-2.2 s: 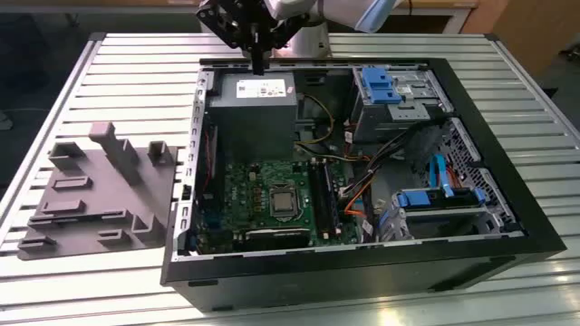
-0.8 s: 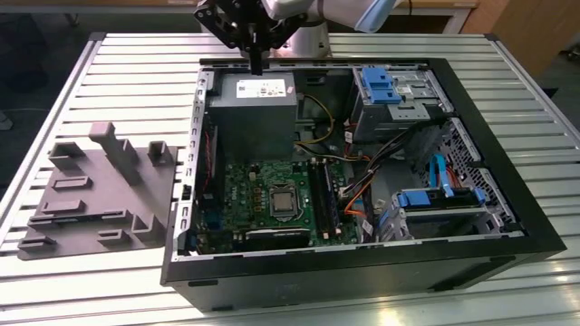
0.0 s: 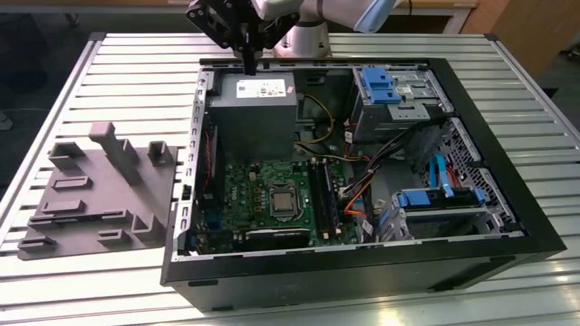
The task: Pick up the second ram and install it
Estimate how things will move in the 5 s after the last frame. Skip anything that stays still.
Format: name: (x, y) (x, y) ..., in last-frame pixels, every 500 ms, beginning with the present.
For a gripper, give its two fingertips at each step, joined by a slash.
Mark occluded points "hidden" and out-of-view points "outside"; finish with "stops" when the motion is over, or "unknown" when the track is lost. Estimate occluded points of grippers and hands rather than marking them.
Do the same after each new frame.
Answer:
gripper: (252, 74)/(251, 74) (247, 75)/(246, 75) (241, 75)/(241, 75) (237, 75)/(236, 75) (231, 75)/(231, 75) (225, 75)/(225, 75) (220, 75)/(220, 75) (216, 76)/(216, 76) (212, 76)/(212, 76) (209, 76)/(208, 76) (206, 76)/(206, 76)

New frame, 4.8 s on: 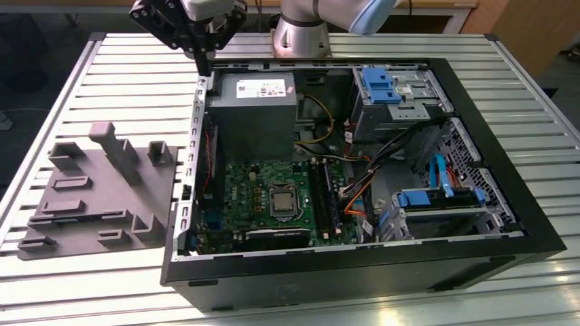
gripper: (207, 76)/(207, 76) (205, 76)/(204, 76) (202, 76)/(201, 76) (198, 76)/(197, 76) (193, 76)/(193, 76) (189, 76)/(189, 76) (185, 77)/(185, 77) (181, 77)/(181, 77) (178, 77)/(177, 77) (174, 77)/(174, 77) (170, 77)/(170, 77)

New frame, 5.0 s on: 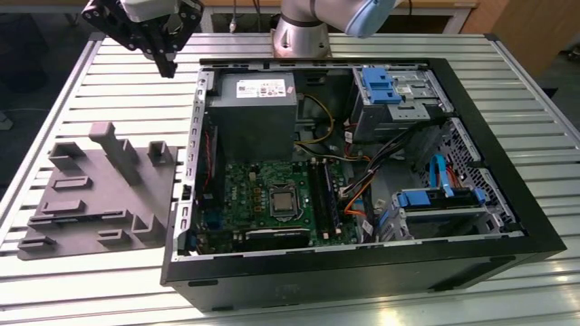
gripper: (170, 77)/(170, 77) (166, 77)/(166, 77) (162, 77)/(162, 77) (158, 78)/(158, 78) (154, 78)/(153, 78) (149, 78)/(149, 78) (145, 78)/(145, 78) (141, 78)/(141, 78) (137, 78)/(137, 78) (133, 79)/(133, 79) (129, 79)/(129, 79)

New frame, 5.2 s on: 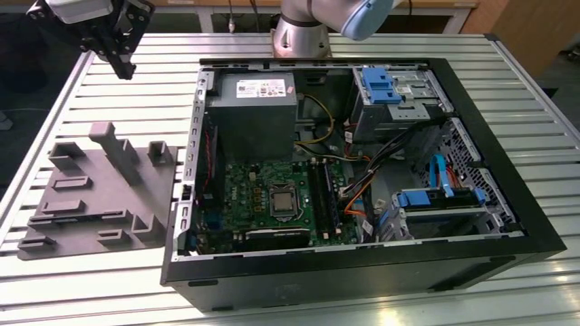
gripper: (128, 79)/(128, 79) (125, 79)/(124, 79) (121, 80)/(121, 80) (118, 80)/(117, 80) (115, 80)/(114, 80) (112, 80)/(112, 80) (108, 81)/(108, 81) (104, 81)/(104, 81) (102, 82)/(101, 82) (100, 84)/(100, 84) (98, 86)/(98, 86)

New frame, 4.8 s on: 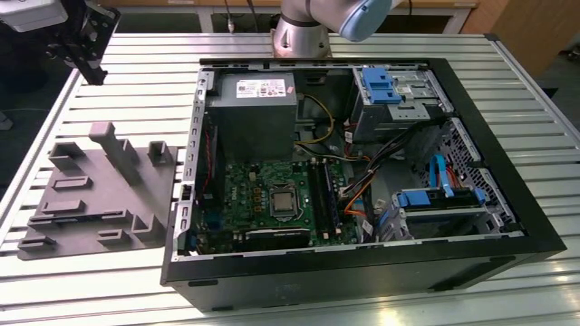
gripper: (99, 85)/(99, 85) (98, 87)/(97, 87) (97, 89)/(96, 89) (95, 91)/(95, 91) (94, 92)/(93, 92) (92, 94)/(92, 94) (91, 96)/(90, 96) (89, 97)/(88, 97) stops

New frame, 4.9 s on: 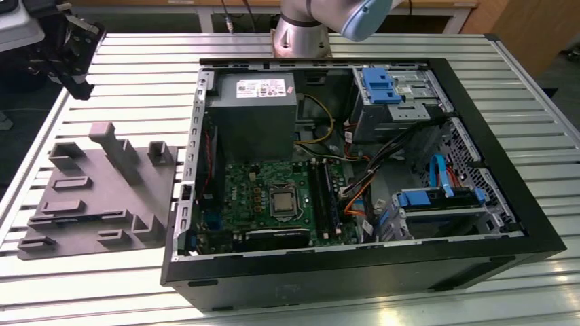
gripper: (86, 99)/(85, 99) (85, 100)/(84, 100) (84, 101)/(83, 101) (83, 101)/(82, 101) (81, 102)/(81, 102) (80, 102)/(80, 102) (79, 103)/(79, 103) (78, 104)/(77, 104) stops

